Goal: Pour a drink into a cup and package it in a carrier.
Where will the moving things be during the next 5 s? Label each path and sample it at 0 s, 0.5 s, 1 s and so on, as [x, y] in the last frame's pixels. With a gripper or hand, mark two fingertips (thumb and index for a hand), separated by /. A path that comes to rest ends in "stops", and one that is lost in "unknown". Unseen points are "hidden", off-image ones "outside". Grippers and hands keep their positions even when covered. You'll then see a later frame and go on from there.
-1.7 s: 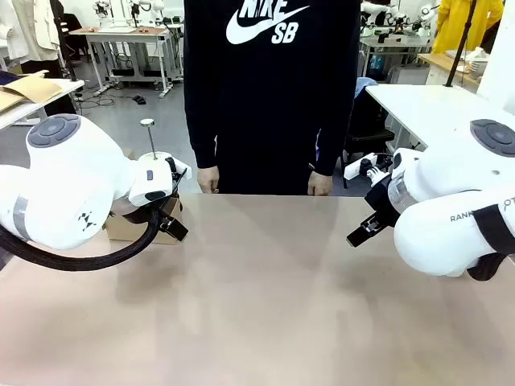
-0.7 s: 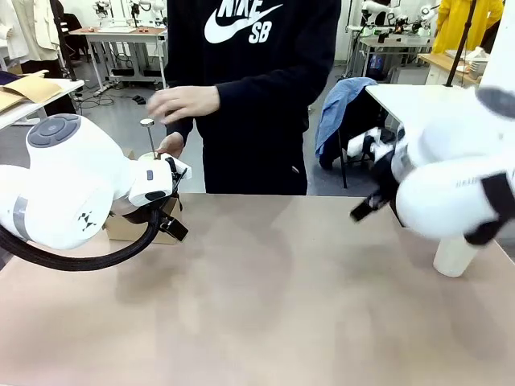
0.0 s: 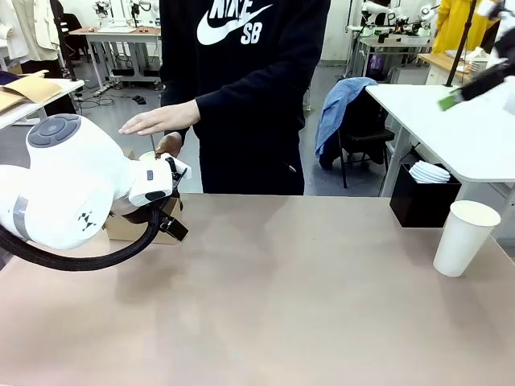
glass French press: [159, 181] [159, 181] [159, 181] [159, 181] [159, 181] [159, 181] [159, 181] [171, 137] [176, 106] [185, 102] [198, 102]
hand on the left: [156, 152]/[162, 162] [156, 152]/[162, 162] [157, 153]/[162, 162] outside outside outside outside [163, 108]/[165, 118] [162, 75]/[162, 88] [171, 73]/[171, 86] [186, 71]/[186, 85]
hand on the right: [138, 133]/[119, 132] [143, 144]/[123, 143] [147, 153]/[128, 150] [150, 158]/[131, 155] [151, 160]/[133, 158] [152, 160]/[134, 158] [153, 160]/[135, 158] [168, 112]/[150, 104] [173, 73]/[157, 65] [184, 66]/[169, 58] [203, 66]/[188, 58]
robot's right gripper: [455, 98]/[443, 105] outside outside outside [498, 204]/[510, 222] [493, 221]/[505, 240] [482, 226]/[492, 246] [468, 226]/[478, 246] [449, 227]/[458, 247] [441, 227]/[449, 245] [441, 228]/[448, 244]

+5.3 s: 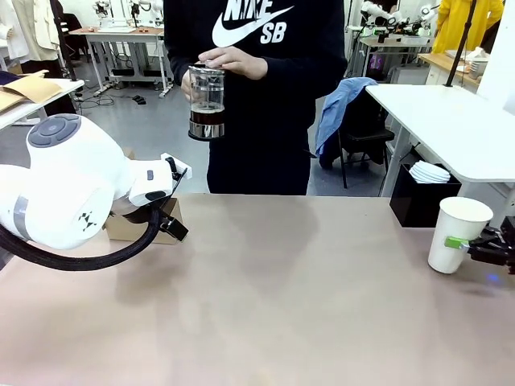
glass French press: [207, 102] [223, 100] [237, 109] [249, 113] [266, 122] [285, 129] [286, 131] [287, 133] [288, 133] [290, 133] [281, 136]
tall white paper cup: [456, 234] [406, 199] [352, 183] [324, 174] [317, 180] stops
hand on the left: [196, 71]/[195, 84] [216, 64]/[211, 79] [230, 72]/[225, 87] [241, 77]/[236, 93] [257, 90]/[253, 105] [283, 99]/[276, 109] [291, 100]/[285, 110] [299, 100]/[293, 112] [306, 101]/[300, 114] [311, 103]/[304, 116] [299, 106]/[291, 120]
hand on the right: [215, 67]/[200, 58] [235, 65]/[219, 57] [254, 76]/[238, 67] [268, 81]/[253, 71] [284, 89]/[270, 83] [295, 97]/[290, 92] [300, 101]/[305, 108] [305, 105]/[320, 123] [309, 109]/[330, 134] [313, 111]/[331, 138] [302, 113]/[314, 137]
robot's right gripper: [437, 223]/[442, 239] [388, 186]/[385, 200] [341, 172]/[333, 185] [316, 165]/[305, 173] [310, 172]/[299, 180] stops

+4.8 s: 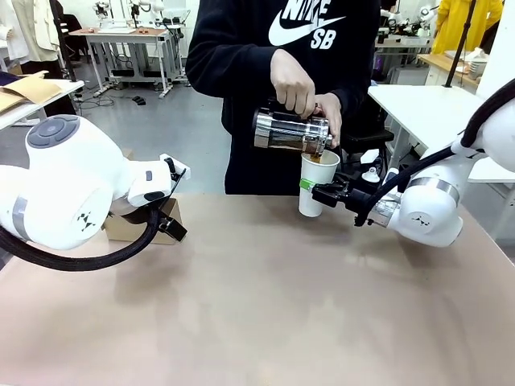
glass French press: [291, 133] [265, 141] [238, 149] [209, 160] [177, 172] [151, 182] stops
white plastic lid: hidden hidden hidden hidden hidden hidden hidden hidden hidden [343, 127] [323, 150]
hand on the left: [315, 104]/[307, 117] [276, 110]/[268, 124] [237, 117]/[229, 131] [205, 128]/[202, 141] [178, 142]/[181, 153] [175, 171]/[176, 179] [228, 183]/[229, 190] [265, 178]/[272, 188] [285, 186]/[288, 203] [298, 186]/[299, 210] [300, 174]/[304, 208]
hand on the right: [315, 112]/[332, 141] [284, 114]/[287, 131] [253, 117]/[243, 121] [243, 130]/[233, 130] [247, 149]/[246, 152] outside outside [397, 156]/[413, 159] [361, 126]/[374, 135] [330, 119]/[340, 131] [306, 144]/[314, 156]

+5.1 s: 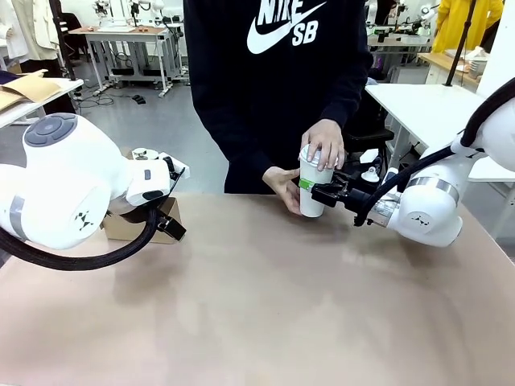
glass French press: [151, 182] [151, 182] [151, 182] [151, 182] [151, 182] [151, 182] [215, 163] [279, 144] [358, 118] hidden hidden
tall white paper cup: [316, 183] [315, 185] [316, 184] [316, 184] [315, 184] [315, 184] [334, 138] [353, 92] [360, 75] stops
white plastic lid: [319, 155] [319, 159] [319, 159] [319, 159] [319, 158] [319, 158] [339, 103] [359, 48] [367, 28] stops
hand on the left: [300, 171]/[305, 207] [302, 172]/[305, 210] [299, 177]/[306, 211] [248, 181]/[251, 199] [197, 170]/[200, 181] [146, 149]/[151, 158] [206, 136]/[207, 147] [267, 124]/[263, 136] [338, 101]/[334, 115] [405, 98]/[402, 111] outside
robot's right gripper: [311, 173]/[300, 181] [310, 175]/[300, 184] [310, 175]/[299, 183] [310, 175]/[299, 183] [310, 175]/[299, 183] [310, 175]/[299, 183] [320, 147]/[309, 155] [343, 79]/[331, 86] [350, 60]/[338, 67] stops

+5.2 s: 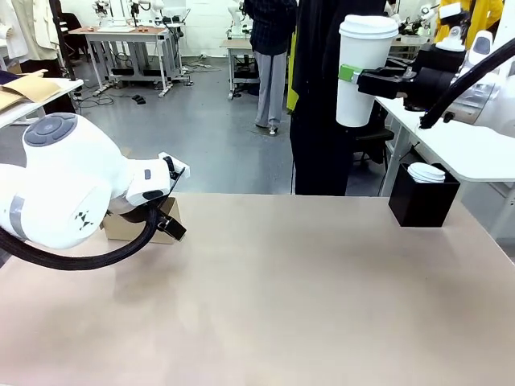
brown cardboard cup carrier: [140, 211] [140, 211] [140, 211] [140, 211] [140, 211] [140, 211] [141, 211] [141, 211] [143, 193] [182, 191] [249, 246]
white lidded cup: hidden [113, 199] [113, 199] [113, 199] [113, 199] [113, 199] [115, 198] [115, 198] [113, 179] [150, 174] [224, 227]
hand on the right: outside outside outside outside outside [378, 154]/[385, 158] [379, 154]/[385, 158] [379, 150]/[385, 153] [375, 142]/[382, 145] stops
robot's left gripper: [183, 239]/[156, 220] [161, 202]/[129, 186] [135, 160]/[97, 150] [145, 161]/[107, 156] [143, 167]/[116, 165] [138, 168]/[121, 167] [134, 168]/[130, 168] [132, 168]/[131, 168] [129, 152]/[128, 152] [171, 138]/[170, 138] [247, 193]/[247, 193]

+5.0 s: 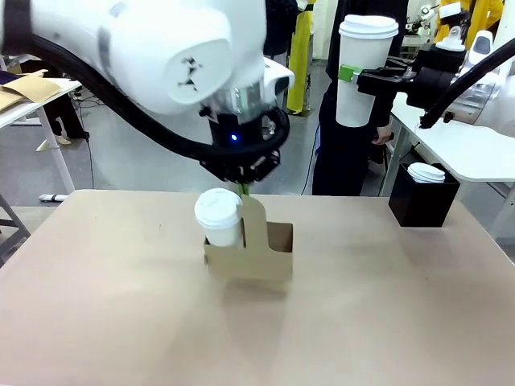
tall white paper cup: [362, 74] [362, 74] [362, 74] [361, 78] [361, 82] [346, 120] [329, 165] [323, 178] [302, 195] [290, 214] [286, 226]
white plastic lid: [369, 27] [369, 27] [369, 27] [369, 31] [369, 35] [352, 78] [332, 130] [326, 143] [306, 161] [293, 182] [288, 194]
brown cardboard cup carrier: [249, 246] [258, 261] [260, 264] stops
white lidded cup: [224, 227] [233, 244] [236, 248] stops
hand on the left: outside outside [369, 133]/[364, 139] [343, 132]/[338, 137] [317, 131]/[312, 135] [291, 130]/[286, 134] [264, 128]/[260, 132] [258, 133]/[254, 137] [246, 146]/[242, 149] [226, 159]/[223, 163] [218, 163]/[216, 167]
hand on the right: [373, 142]/[380, 144] [373, 141]/[380, 142] outside outside outside outside [325, 125]/[330, 130] [321, 129]/[327, 136] [326, 144]/[327, 150] [308, 152]/[306, 156] [308, 156]/[307, 161]
robot's left gripper: [247, 193]/[247, 193] [262, 213]/[261, 213] [265, 218]/[264, 218] [273, 217]/[255, 216] [278, 194]/[252, 193] [241, 170]/[207, 157] [188, 185]/[168, 160] [186, 187]/[168, 161] [159, 196]/[149, 166] stops
robot's right gripper: [352, 61]/[339, 68] [352, 61]/[339, 68] [352, 61]/[339, 68] [352, 61]/[339, 68] [351, 65]/[339, 72] [332, 115]/[333, 129] [306, 161]/[312, 180] [303, 165]/[309, 183] [280, 181]/[291, 200] [268, 201]/[282, 222] [263, 221]/[277, 242]

